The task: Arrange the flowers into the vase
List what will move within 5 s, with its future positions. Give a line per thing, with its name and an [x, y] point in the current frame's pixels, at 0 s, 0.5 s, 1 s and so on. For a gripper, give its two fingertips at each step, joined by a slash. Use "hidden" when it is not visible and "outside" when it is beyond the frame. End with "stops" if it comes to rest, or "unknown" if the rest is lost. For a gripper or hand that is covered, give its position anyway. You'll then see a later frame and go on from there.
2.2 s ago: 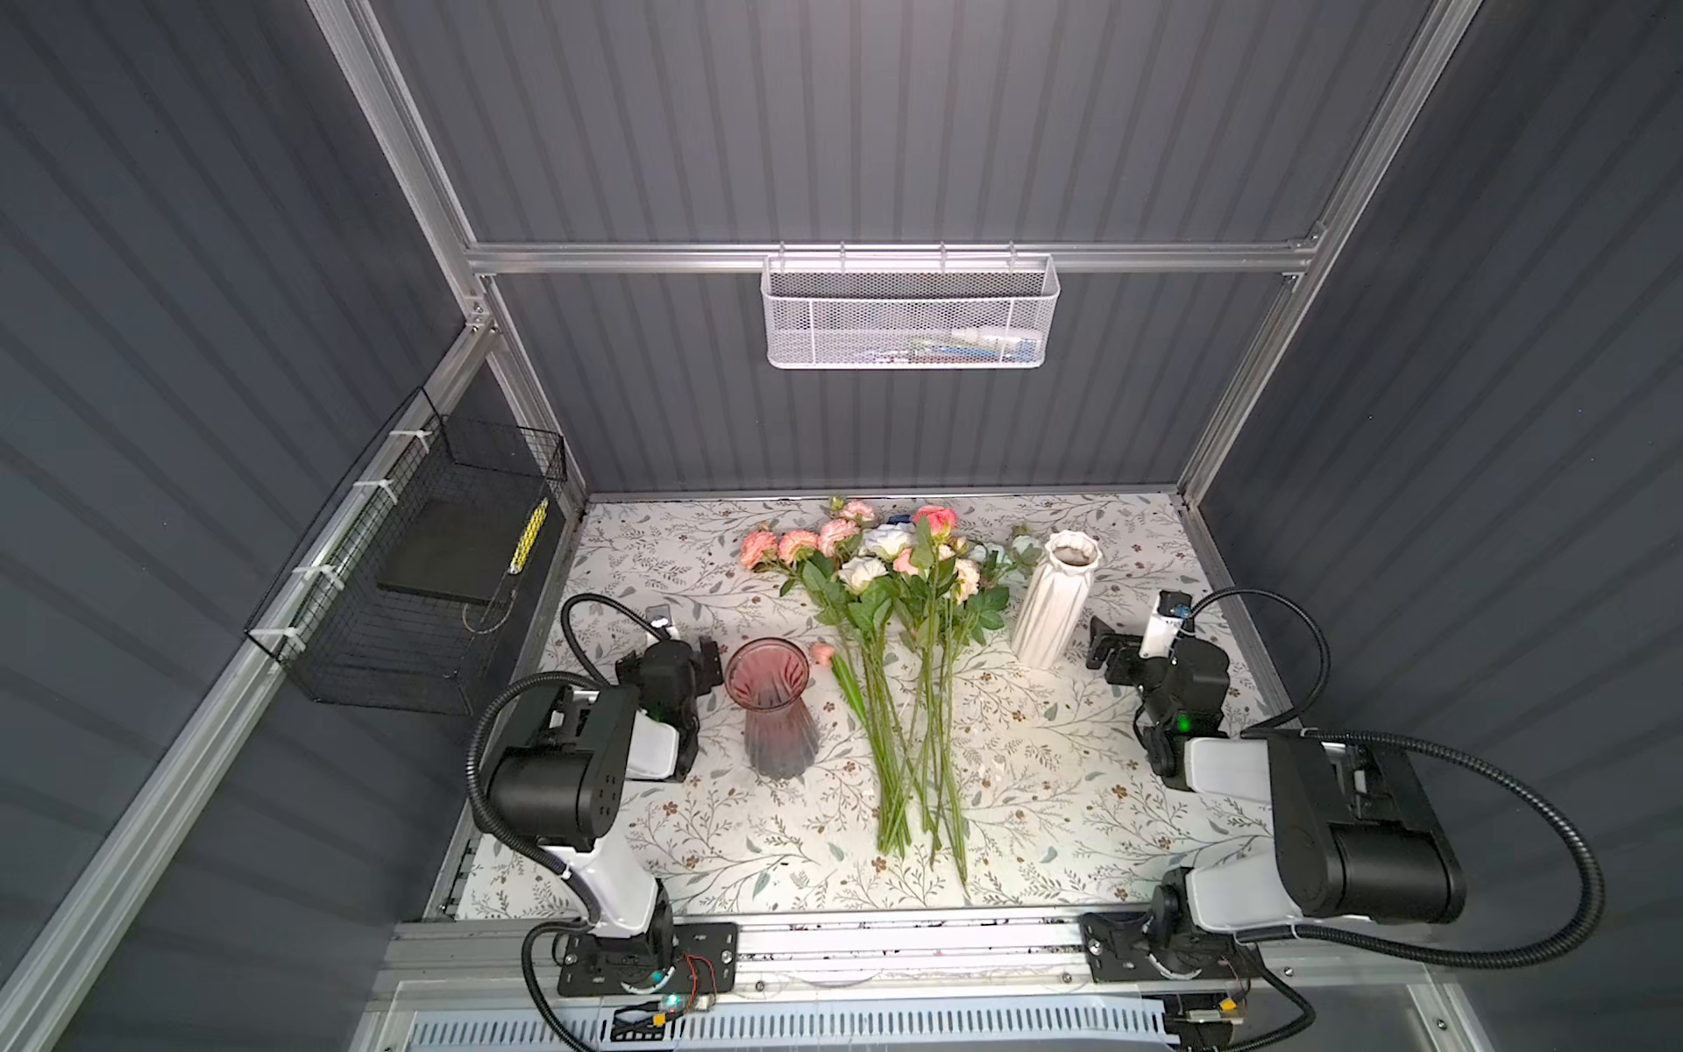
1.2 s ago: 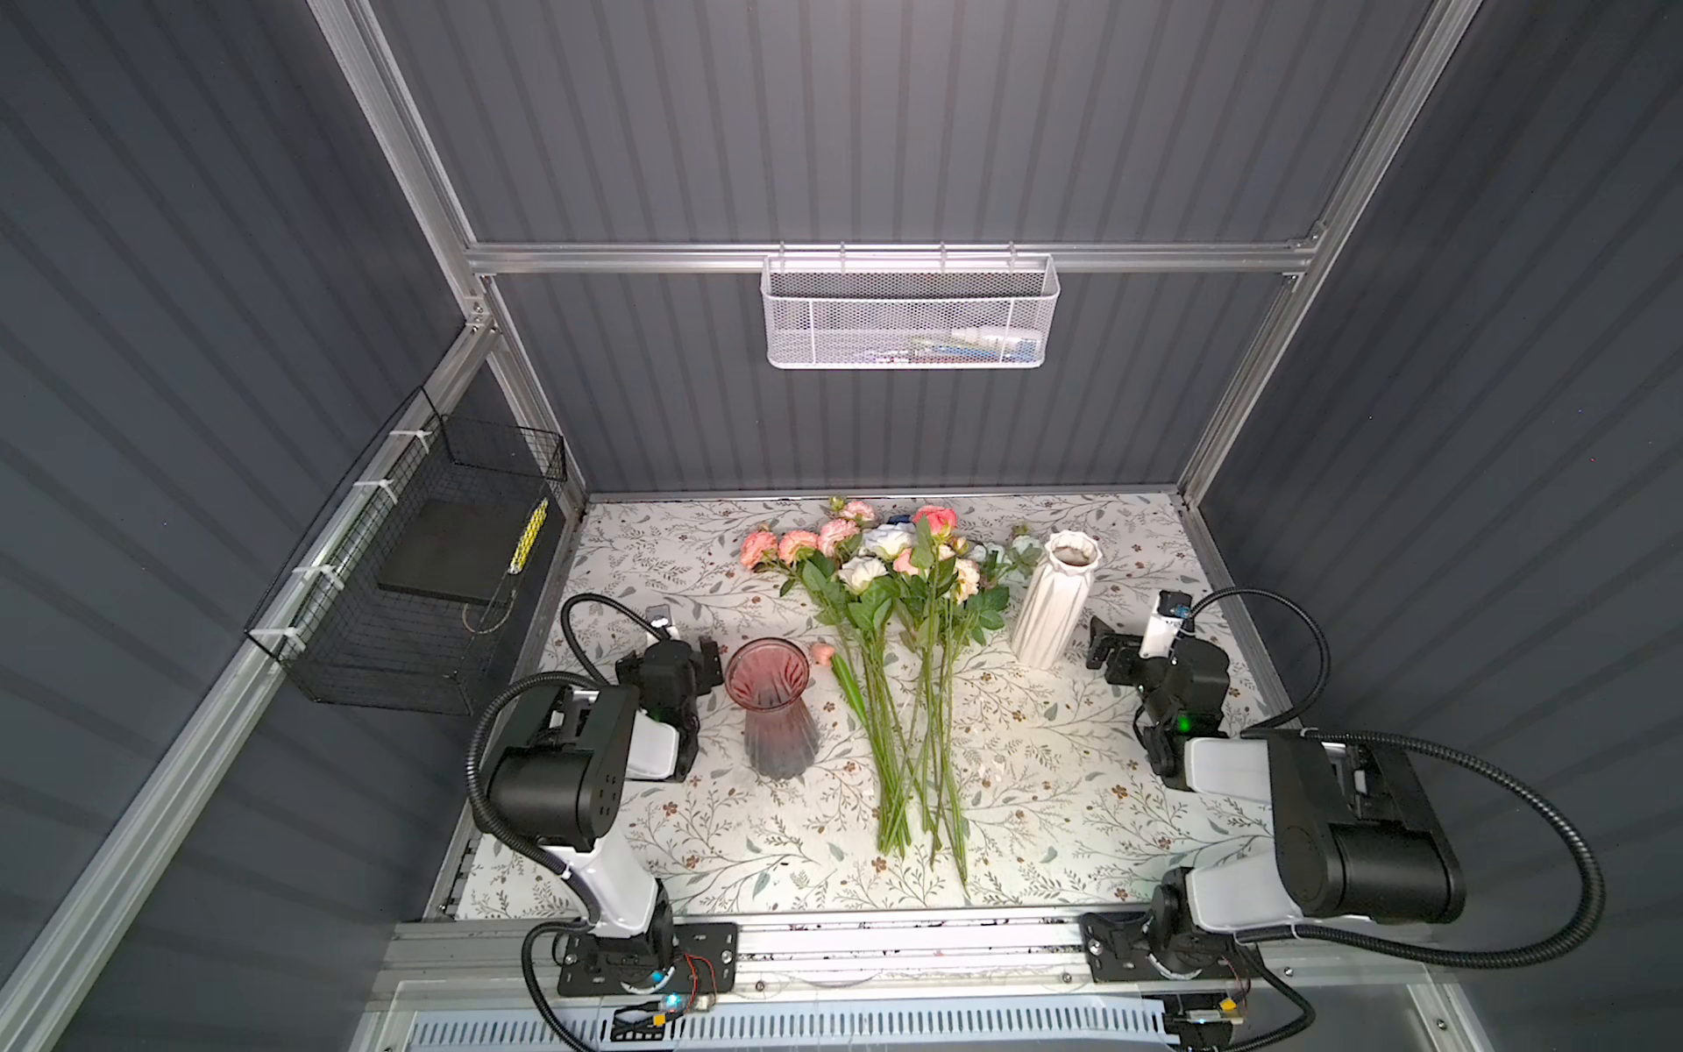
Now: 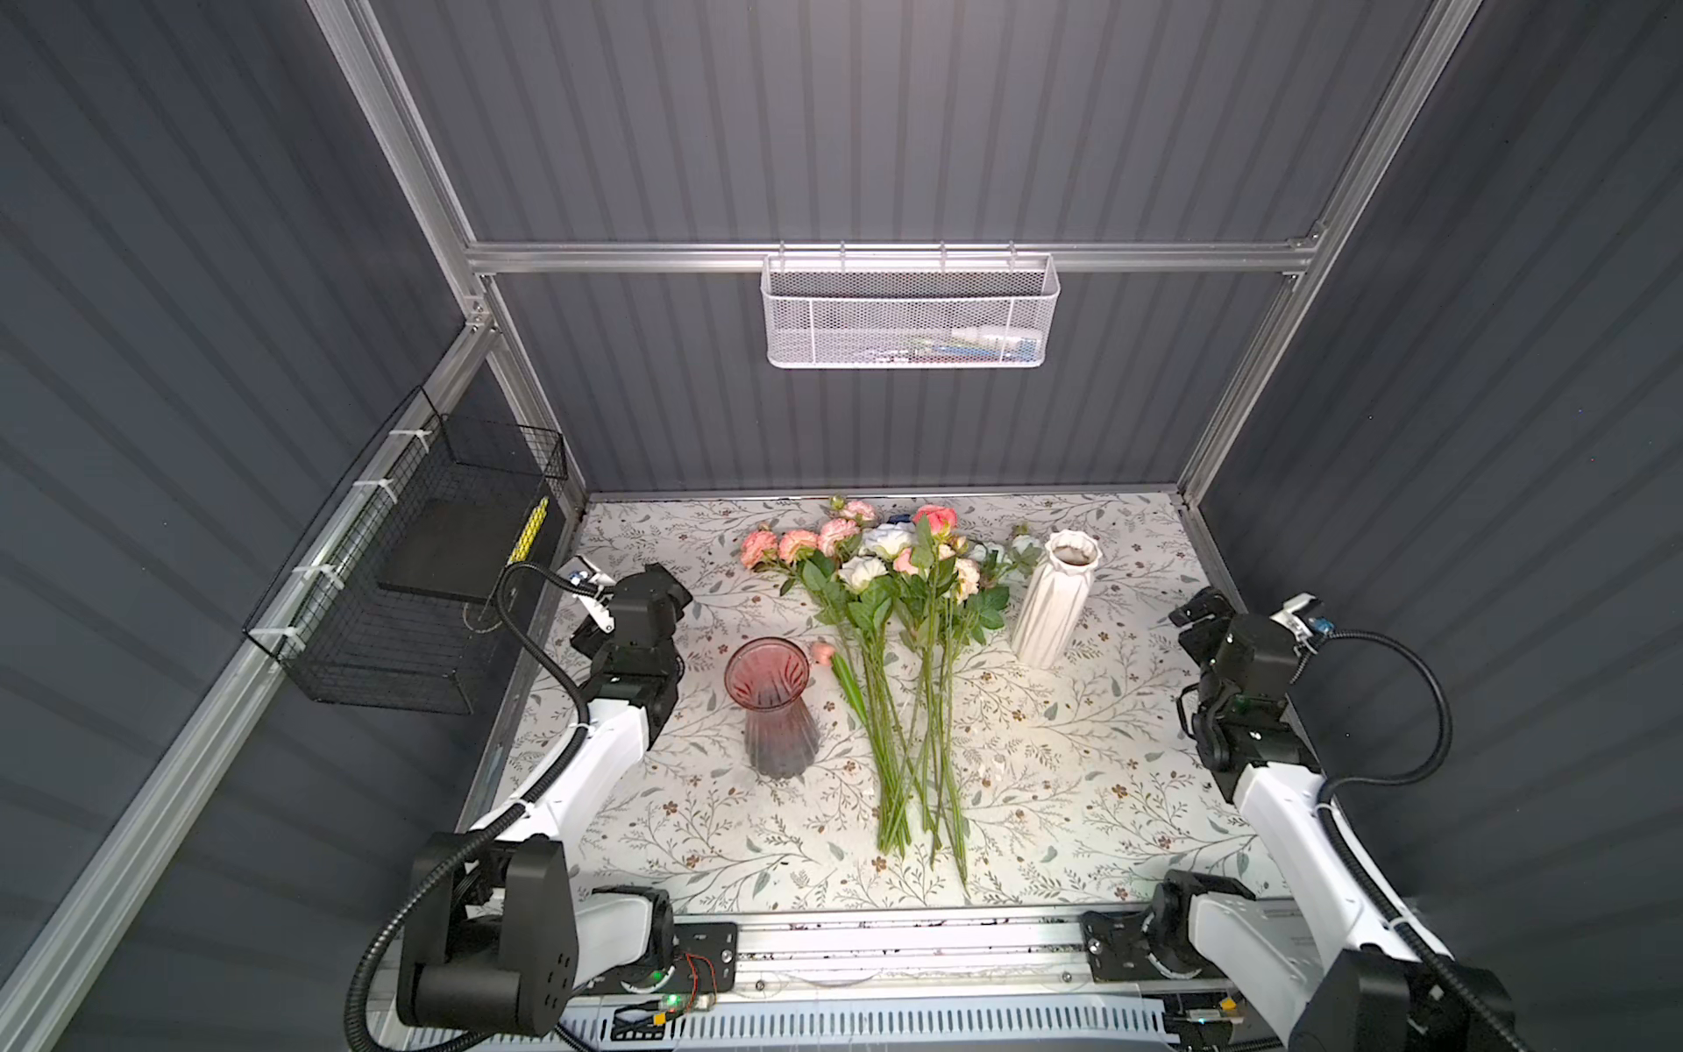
red glass vase: [773, 705] [773, 705] [773, 705] [773, 705] [778, 709] [783, 712] [785, 715] [786, 715] [788, 714] [791, 713] [824, 690]
coral pink rose: [936, 639] [936, 639] [936, 639] [937, 639] [950, 638] [963, 637] [985, 635] stops
cream flower stem with two blooms and a bud: [947, 671] [947, 671] [947, 671] [947, 671] [959, 669] [971, 668] [999, 665] stops
pale pink rose: [918, 663] [918, 663] [918, 663] [919, 663] [936, 664] [952, 665] [986, 664] stops
bluish white rose: [905, 652] [905, 652] [905, 652] [906, 652] [921, 650] [937, 647] [967, 641] stops
bunch of mixed flowers: [886, 639] [886, 639] [886, 639] [887, 639] [898, 638] [908, 637] [930, 635] stops
robot's left gripper: [588, 616]/[642, 568] [627, 608]/[675, 561] [676, 605]/[726, 566] [702, 623]/[757, 592] [709, 628]/[763, 599] [720, 630]/[770, 604] [726, 634]/[775, 608] [685, 659]/[733, 626] [680, 769]/[713, 747] [737, 796]/[763, 778] [773, 761]/[796, 747]
robot's right gripper: [1205, 591]/[1251, 645] [1120, 595]/[1164, 630] [967, 661]/[1023, 657] [838, 686]/[896, 655] [845, 717]/[899, 685] [885, 699]/[933, 681] [933, 676]/[986, 666] [890, 661]/[953, 644] [913, 658]/[978, 642] [936, 647]/[1001, 637] [940, 648]/[995, 639]

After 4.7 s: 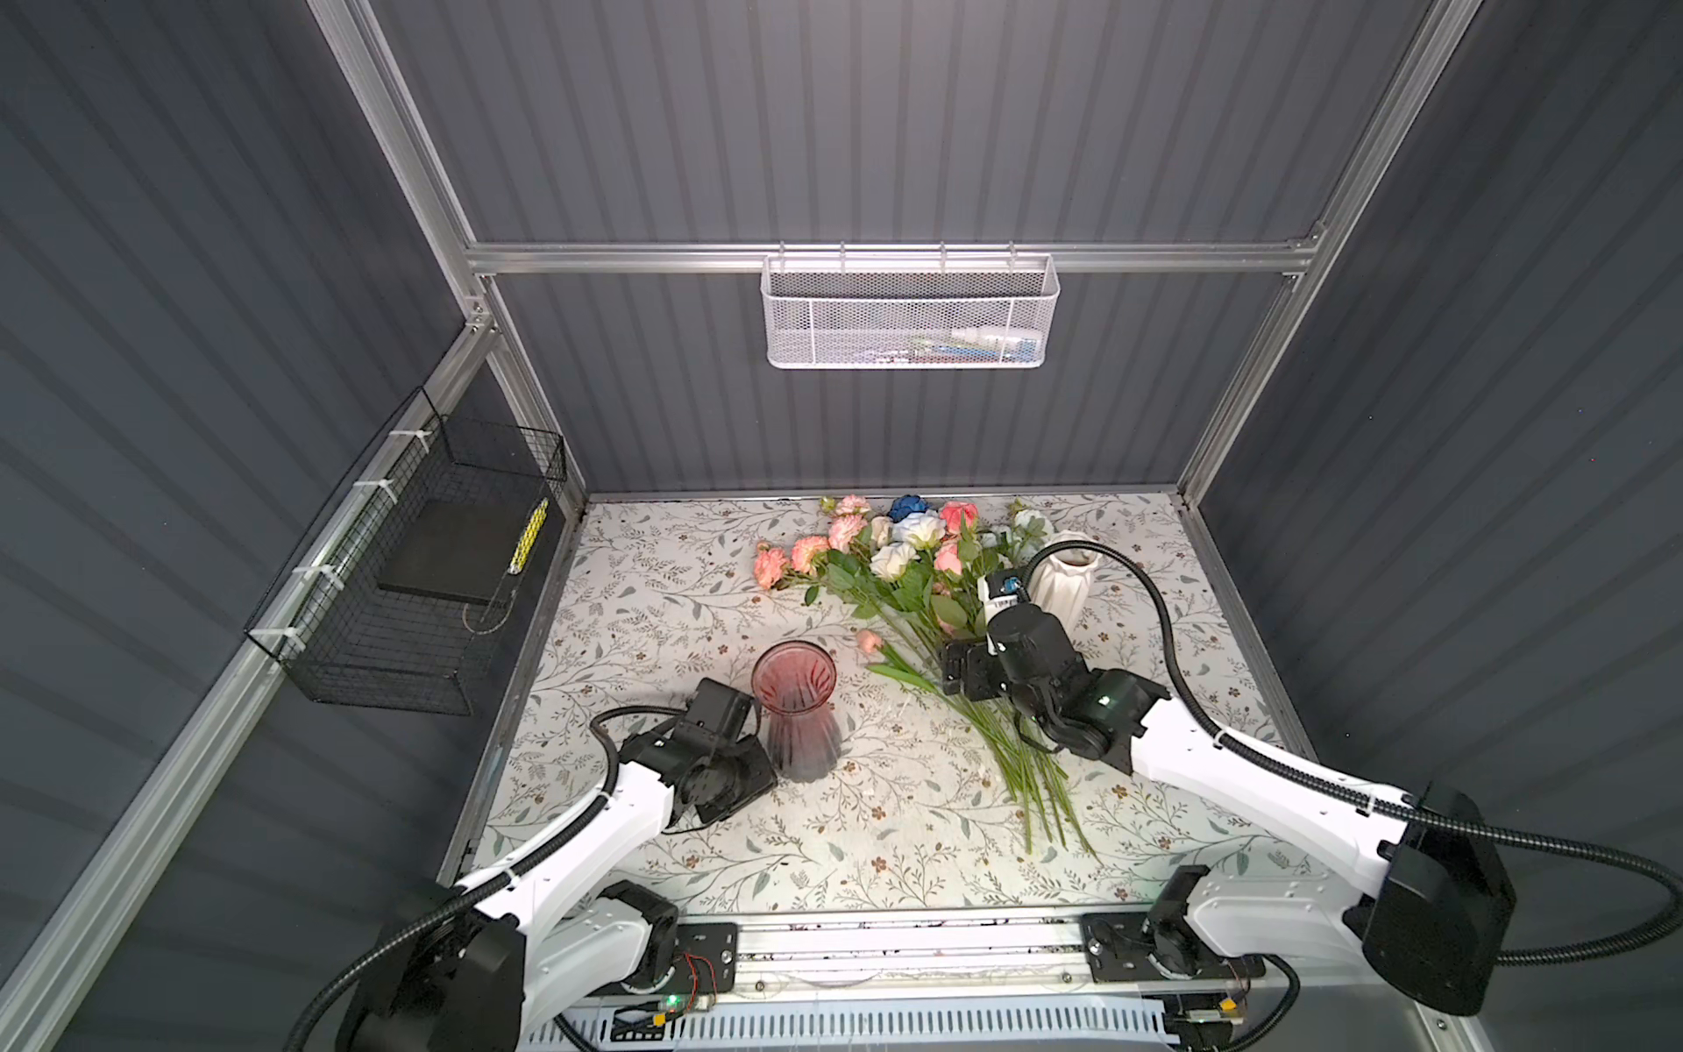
red glass vase: [799, 710] [834, 683] [857, 671] stops
white ribbed vase: [1055, 600] [1055, 600] [1055, 600] [1055, 600] [1055, 600] [1055, 600] [1055, 600] [1055, 600] [1069, 601] [1102, 605] [1120, 606]
robot's left gripper: [748, 791]/[774, 774] [786, 747]/[808, 735] [768, 724]/[819, 705] [720, 723]/[783, 700] [717, 740]/[780, 716] stops
robot's right gripper: [939, 646]/[1002, 636] [939, 652]/[990, 643] [932, 688]/[962, 678] [939, 674]/[960, 667] [987, 657]/[1010, 653] [966, 606]/[1003, 602] [998, 546]/[1065, 544] [1041, 555]/[1113, 560] [1059, 550]/[1106, 554] [1123, 551]/[1173, 562] [1094, 526]/[1166, 541]

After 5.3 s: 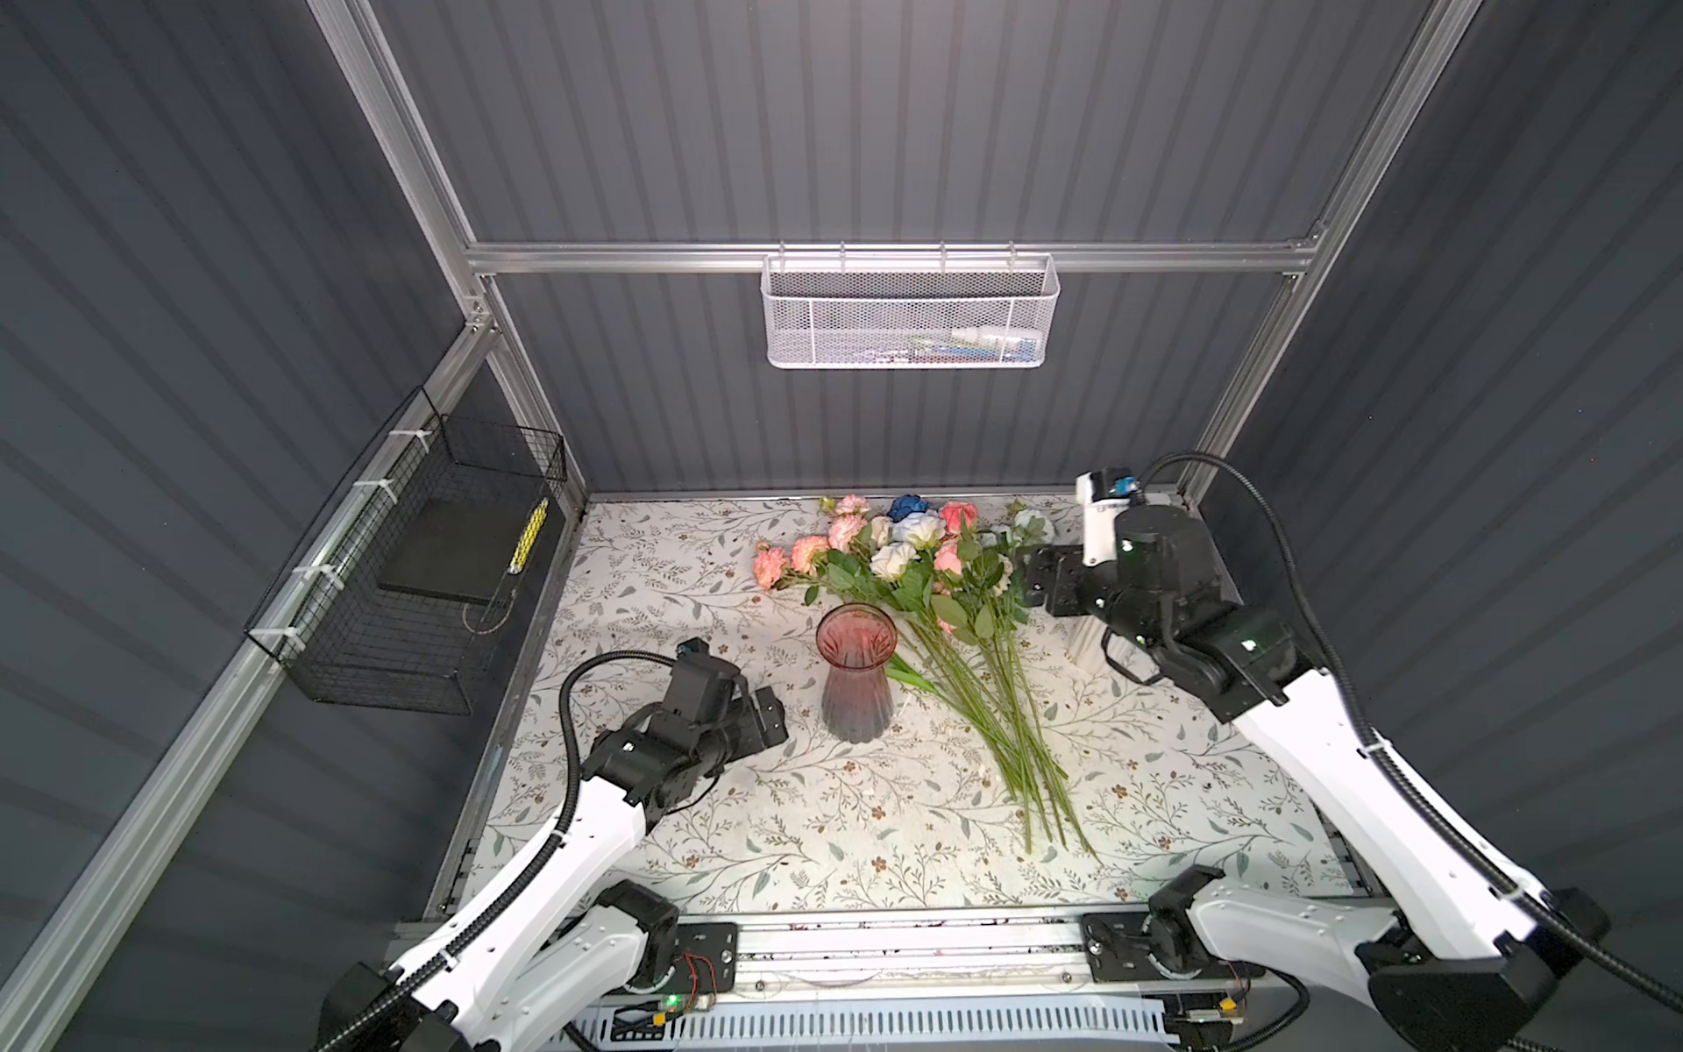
coral pink rose: [991, 634] [991, 634] [991, 634] [1005, 585] [949, 442] [852, 398] [812, 474] [815, 533] stops
robot's right gripper: [1017, 554]/[1078, 551] [988, 651]/[1011, 647] [992, 654]/[1004, 652] [1009, 623]/[1012, 623] [992, 513]/[996, 512] [832, 462]/[836, 459] [828, 562]/[838, 556] [862, 576]/[900, 556] [978, 622]/[1004, 623] [1003, 659]/[1026, 660] [1014, 664]/[1031, 665]

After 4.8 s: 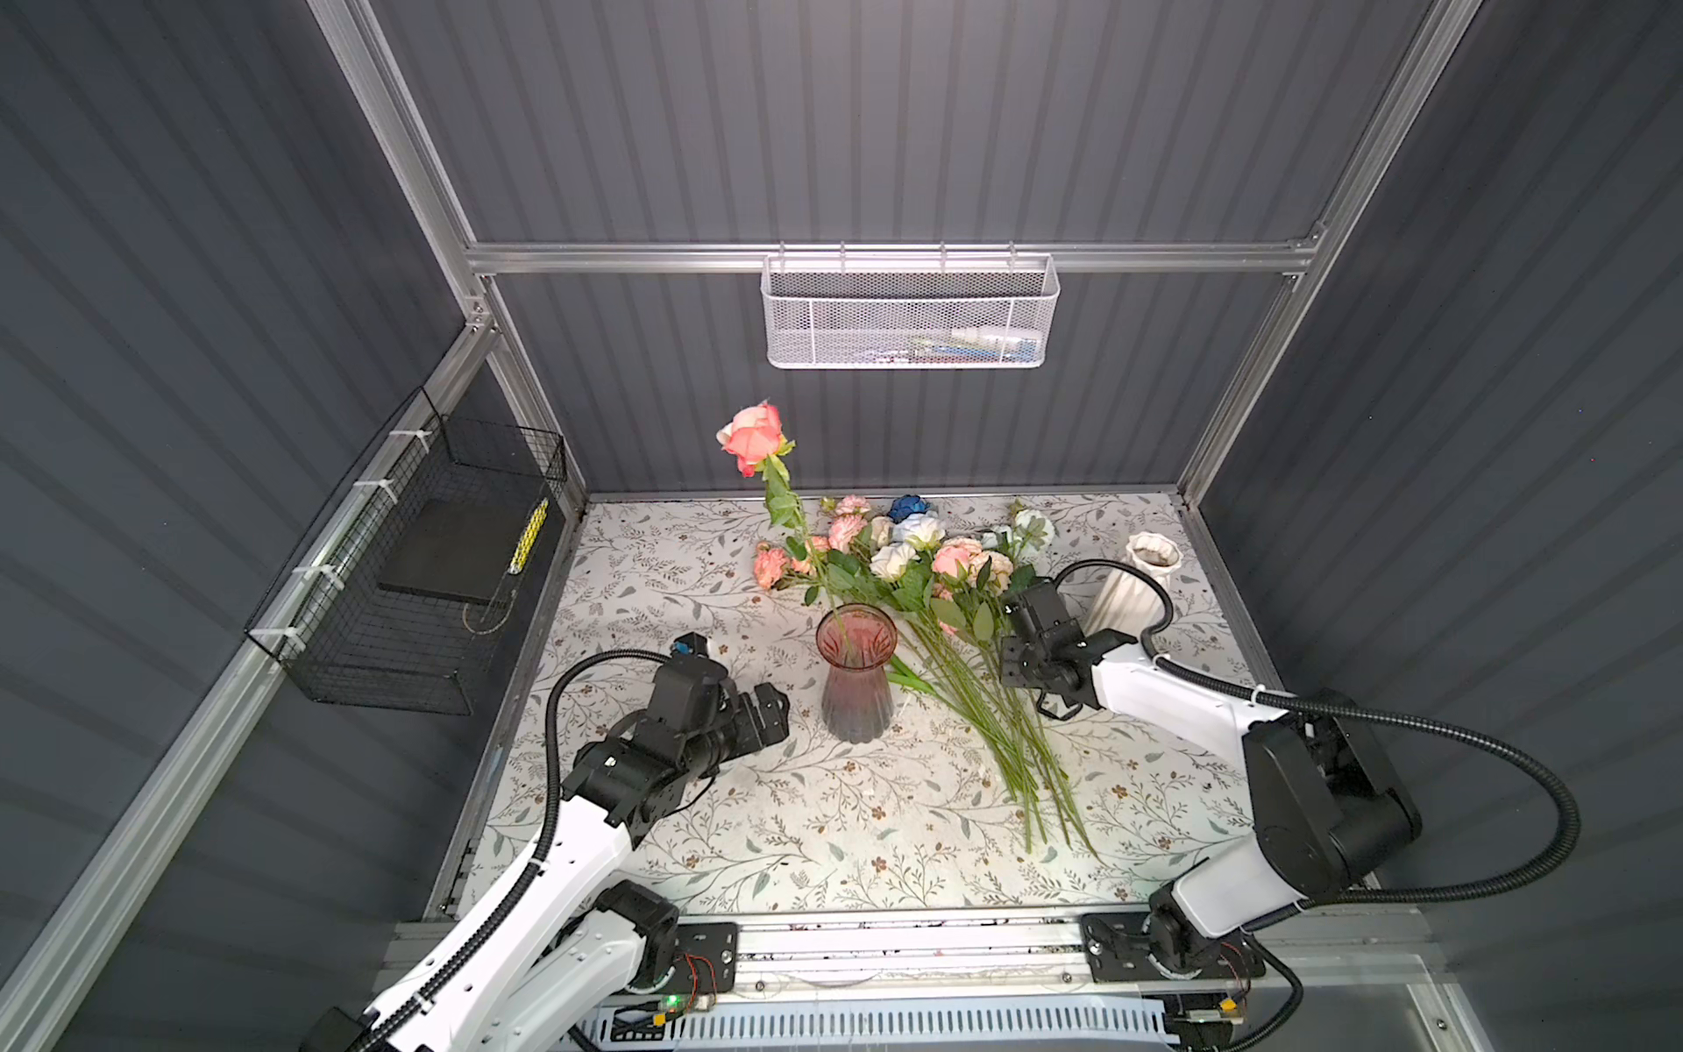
cream flower stem with two blooms and a bud: [1007, 663] [1014, 651] [1009, 599] [999, 515] [866, 480] [833, 468] [791, 416] [779, 418] [809, 513] [815, 531] [818, 529]
robot's left gripper: [724, 722]/[786, 701] [724, 722]/[786, 700] [728, 703]/[790, 686] [789, 654]/[829, 670] [856, 635]/[868, 660] [866, 628]/[870, 637] [840, 573]/[843, 575] [838, 525]/[841, 526] [813, 566]/[855, 576] [768, 562]/[826, 575] [745, 639]/[801, 647]
robot's right gripper: [1013, 659]/[1035, 661] [1018, 662]/[1022, 662] [1011, 620]/[1015, 619] [1002, 586]/[1005, 585] [880, 567]/[883, 565] [841, 569]/[844, 567] [922, 571]/[941, 555] [1013, 582]/[1035, 568] [991, 597]/[1027, 580] [979, 603]/[1018, 598] [978, 671]/[1003, 671]

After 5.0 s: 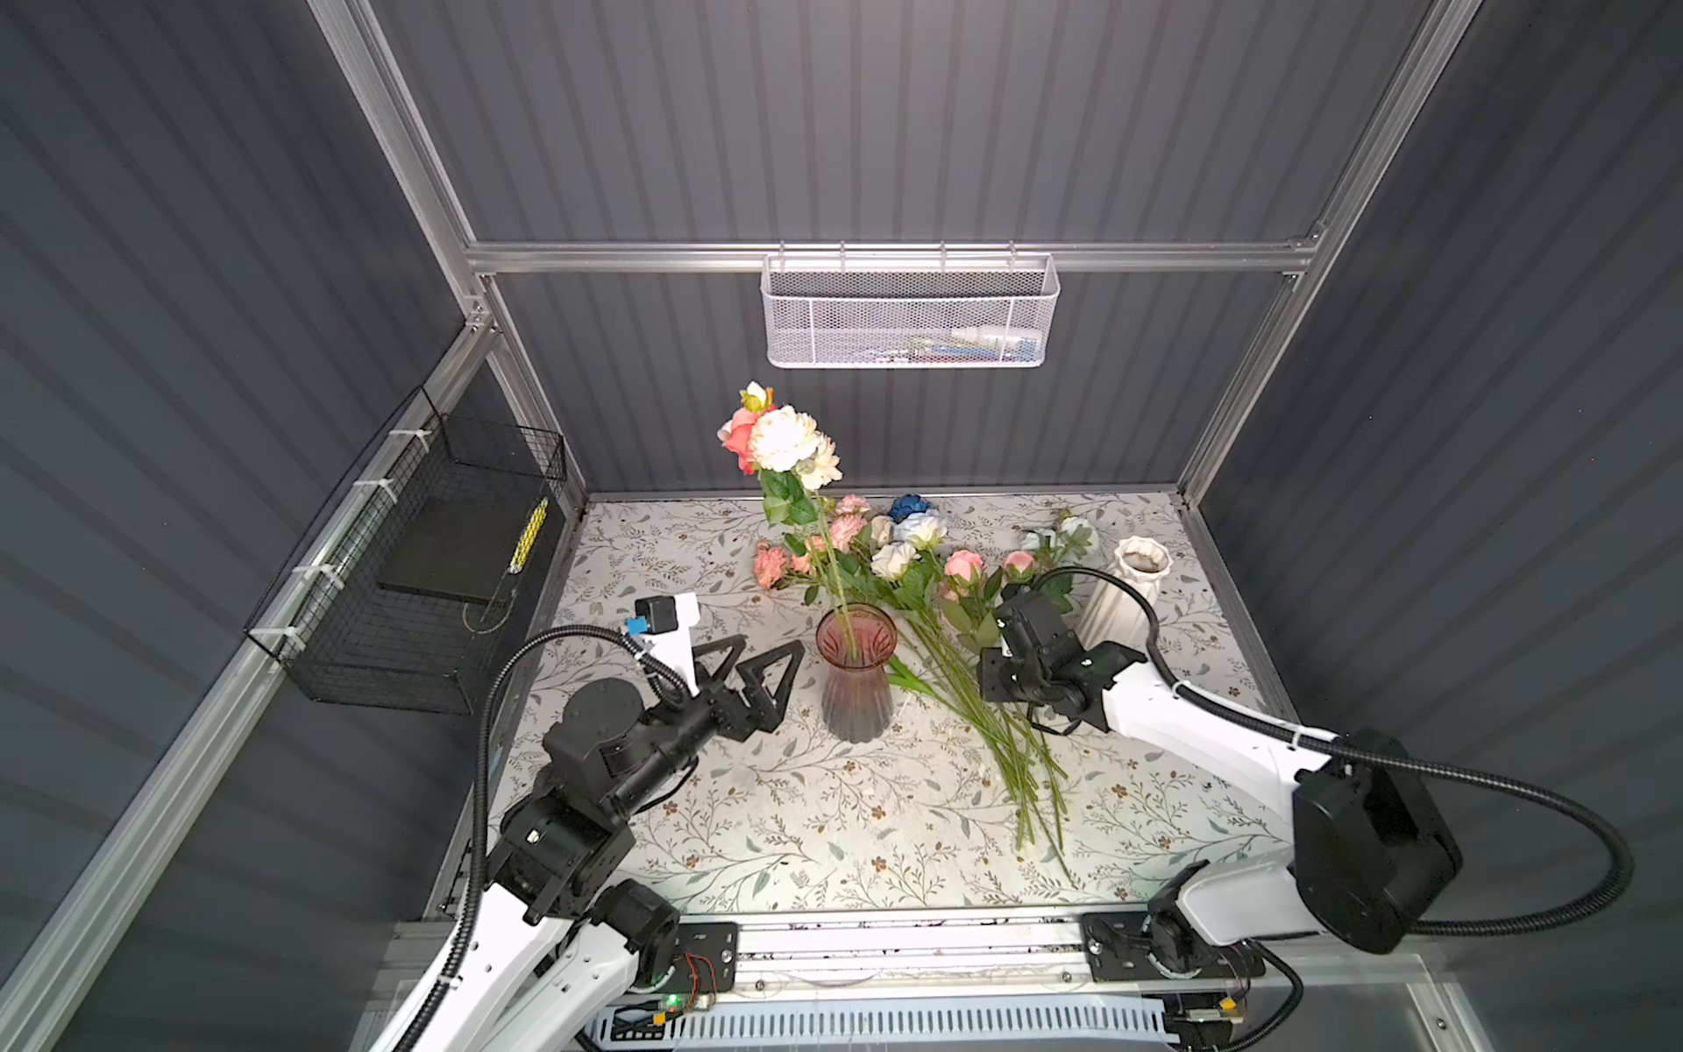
pale pink rose: [1002, 673] [1002, 673] [999, 665] [1015, 586] [954, 417] [863, 402] [853, 506] [853, 543] stops
robot's right gripper: [978, 671]/[1003, 671] [984, 687]/[1001, 687] [990, 667]/[993, 667] [1006, 604]/[1008, 604] [937, 452]/[939, 451] [837, 477]/[839, 476] [830, 562]/[859, 544] [904, 606]/[943, 581] [956, 657]/[983, 654] [990, 668]/[1010, 665] [999, 672]/[1004, 671]

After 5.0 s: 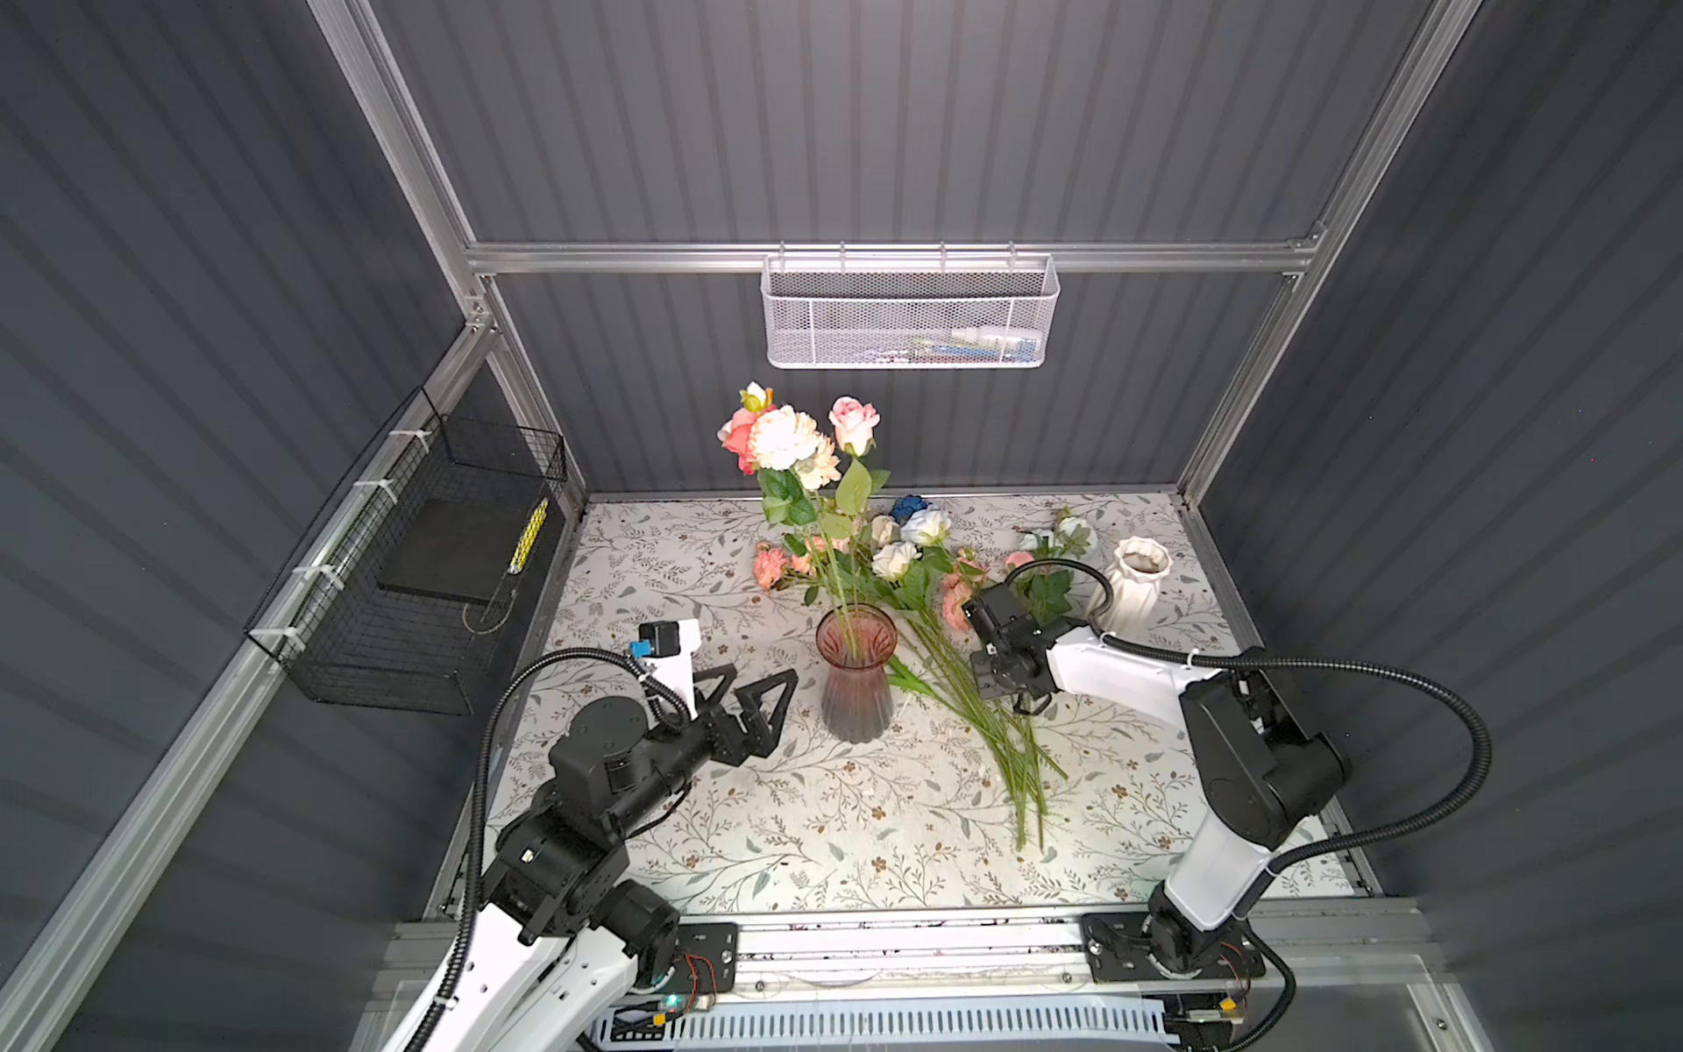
bluish white rose: [984, 634] [991, 579] [1026, 510] [899, 522] [819, 555] [788, 530] [796, 448] [832, 503] [847, 538] stops
robot's left gripper: [737, 669]/[795, 676] [738, 668]/[796, 675] [750, 664]/[807, 672] [809, 616]/[843, 653] [839, 608]/[849, 628] [824, 580]/[826, 583] [817, 479]/[821, 482] [845, 522]/[848, 523] [801, 514]/[865, 538] [740, 535]/[805, 560] [728, 629]/[788, 642]
robot's right gripper: [999, 672]/[1004, 671] [999, 633]/[1003, 632] [1012, 580]/[1016, 580] [922, 605]/[925, 603] [831, 684]/[834, 681] [863, 691]/[893, 647] [973, 653]/[1009, 611] [971, 655]/[1012, 615] [959, 655]/[1010, 615] [967, 655]/[1008, 645] [973, 665]/[998, 666]

